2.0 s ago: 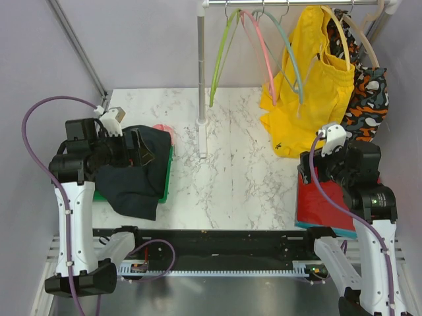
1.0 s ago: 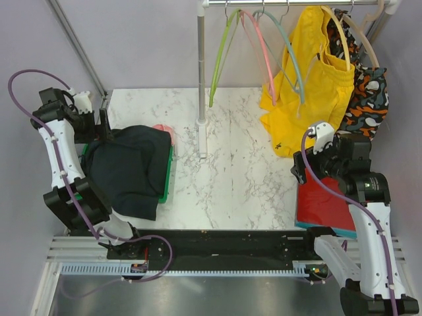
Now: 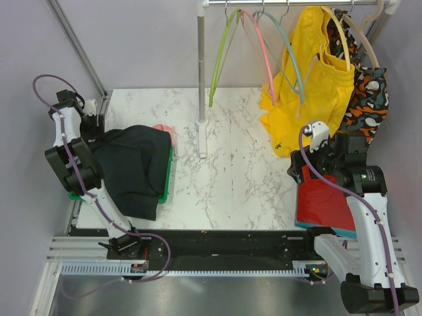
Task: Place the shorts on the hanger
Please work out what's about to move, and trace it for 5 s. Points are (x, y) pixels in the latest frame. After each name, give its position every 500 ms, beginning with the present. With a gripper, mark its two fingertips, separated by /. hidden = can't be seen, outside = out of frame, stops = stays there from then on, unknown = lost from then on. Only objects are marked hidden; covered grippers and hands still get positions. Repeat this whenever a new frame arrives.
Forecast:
black shorts: (130, 169) (129, 167) (147, 148) (195, 165) (191, 195) (191, 198) (191, 199) (204, 185) (235, 169) (234, 162) (232, 166)
robot's left gripper: (90, 143)/(105, 142) (95, 127)/(95, 127) (136, 86)/(136, 86) (183, 99)/(183, 99) (182, 160)/(182, 160) (169, 185)/(169, 185) (167, 189)/(167, 189) (168, 177)/(169, 181) (177, 143)/(180, 154) (200, 175)/(200, 195) (245, 208)/(237, 229)
robot's right gripper: (289, 171)/(309, 160) (289, 170)/(309, 158) (289, 164)/(309, 152) (288, 160)/(308, 149) (280, 165)/(297, 152) (244, 182)/(251, 167) (206, 197)/(209, 179) (221, 161)/(221, 161) (253, 122)/(253, 122) (249, 103)/(249, 103) (247, 108)/(247, 108)

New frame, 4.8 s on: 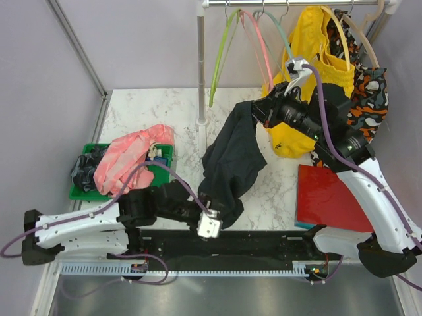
black shorts: (233, 163) (231, 172) (229, 176) (220, 177) (221, 187) (223, 186) (224, 186) (224, 186) (224, 170) (234, 144) (236, 162)
robot's left gripper: (225, 207)/(219, 227) (266, 186)/(257, 207) (260, 170)/(250, 188) (219, 192)/(219, 192) (185, 182)/(185, 182) (182, 160)/(186, 180) (193, 184)/(203, 198) (202, 191)/(203, 191) (191, 162)/(191, 162) (180, 122)/(180, 122) (189, 135)/(189, 135)
robot's right gripper: (247, 104)/(247, 104) (237, 121)/(237, 121) (225, 132)/(225, 132) (244, 125)/(244, 125) (255, 163)/(255, 163) (250, 166)/(250, 166) (251, 163)/(251, 163) (253, 161)/(253, 161) (272, 139)/(272, 139) (304, 93)/(304, 93) (294, 123)/(294, 123)

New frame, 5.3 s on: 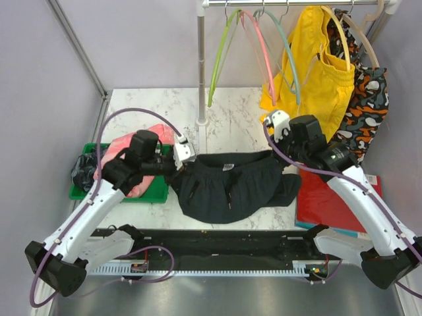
robot's left gripper: (192, 172)/(192, 172) (186, 202)/(186, 202) (186, 161)/(186, 161) (186, 204)/(186, 205) (184, 174)/(187, 199) (174, 157)/(187, 179) (171, 143)/(187, 162) (169, 143)/(186, 162) (169, 143)/(185, 162) (169, 143)/(186, 162) (171, 147)/(187, 165)
robot's right gripper: (274, 154)/(274, 154) (263, 188)/(263, 188) (269, 157)/(269, 157) (262, 189)/(263, 189) (256, 186)/(267, 167) (273, 173)/(290, 148) (283, 72)/(315, 65) (284, 60)/(312, 57) (282, 75)/(300, 72) (286, 77)/(287, 76) (294, 70)/(296, 69)

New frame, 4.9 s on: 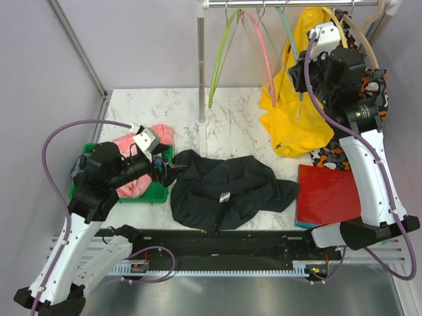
teal hanger: (285, 46) (299, 67) (296, 145) (253, 167) (234, 181) (242, 197) (235, 186) (238, 179) (241, 180) (246, 184) (257, 184)
robot's left gripper: (171, 147)/(187, 165) (175, 148)/(190, 165) (177, 159)/(191, 175) (179, 167)/(190, 190) (182, 171)/(188, 196) (188, 184)/(190, 207) (197, 203)/(197, 204) (192, 193)/(193, 194) (198, 193)/(198, 194) (199, 190)/(199, 195) (192, 185)/(192, 195)
robot's right gripper: (294, 68)/(295, 68) (309, 93)/(310, 93) (314, 167)/(315, 167) (291, 186)/(292, 185) (279, 188)/(279, 185) (276, 191)/(276, 188) (269, 181)/(270, 178) (260, 178)/(263, 158) (239, 183)/(237, 165) (232, 175)/(232, 175) (252, 182)/(252, 182)

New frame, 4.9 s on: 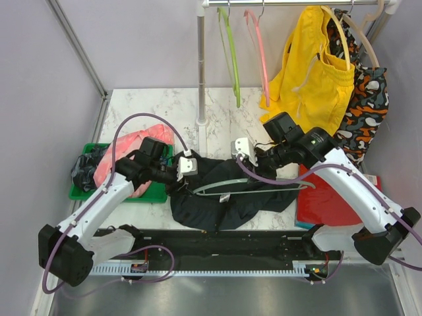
teal hanger: (254, 185) (265, 181) (259, 176) (252, 176) (249, 178) (244, 177) (243, 177) (240, 176) (240, 176) (241, 183) (242, 191)
green hanger: (231, 54) (231, 54) (231, 53) (233, 53) (234, 53) (236, 53) (237, 53) (237, 54) (239, 56) (232, 48) (236, 51)
robot's left gripper: (192, 183)/(193, 193) (197, 193)/(192, 204) (196, 198)/(194, 201) (199, 198)/(199, 198) (202, 194)/(202, 194) (207, 193)/(207, 194) (191, 155)/(192, 174) (196, 171)/(196, 192) (205, 184)/(205, 185) (202, 189)/(202, 192) (204, 193)/(203, 196)
robot's right gripper: (248, 180)/(248, 180) (255, 175)/(255, 175) (248, 170)/(248, 170) (243, 169)/(243, 169) (240, 176)/(240, 176) (232, 170)/(232, 170) (232, 170)/(232, 170) (230, 167)/(230, 167) (229, 170)/(229, 170) (253, 150)/(258, 134) (261, 186)/(267, 178)

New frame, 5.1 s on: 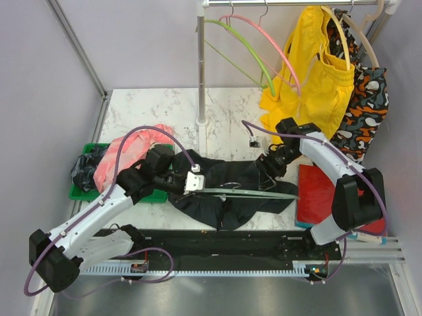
teal hanger: (242, 192) (242, 193) (240, 191) (232, 185) (228, 183) (230, 181) (237, 177) (238, 176) (238, 177) (238, 177) (240, 174)
green hanger: (238, 53) (230, 48) (236, 51) (233, 49) (233, 51) (233, 53) (231, 54) (230, 54) (228, 54) (226, 54) (225, 54)
pink hanger: (264, 51) (262, 52) (262, 52) (260, 53) (260, 53) (260, 53) (259, 53) (258, 53) stops
robot's left gripper: (204, 194)/(204, 196) (203, 195)/(203, 197) (203, 194)/(202, 197) (200, 194)/(200, 196) (185, 191)/(185, 193) (187, 185)/(187, 187) (197, 184)/(197, 186) (199, 184)/(199, 187) (201, 185)/(201, 187) (185, 174)/(186, 182) (176, 180)/(178, 196)
robot's right gripper: (260, 190)/(266, 181) (257, 184)/(260, 179) (259, 192)/(263, 186) (265, 192)/(267, 190) (279, 185)/(279, 185) (282, 176)/(282, 176) (277, 174)/(284, 161) (258, 180)/(259, 161) (237, 176)/(237, 175) (243, 177)/(243, 177) (247, 172)/(247, 172)

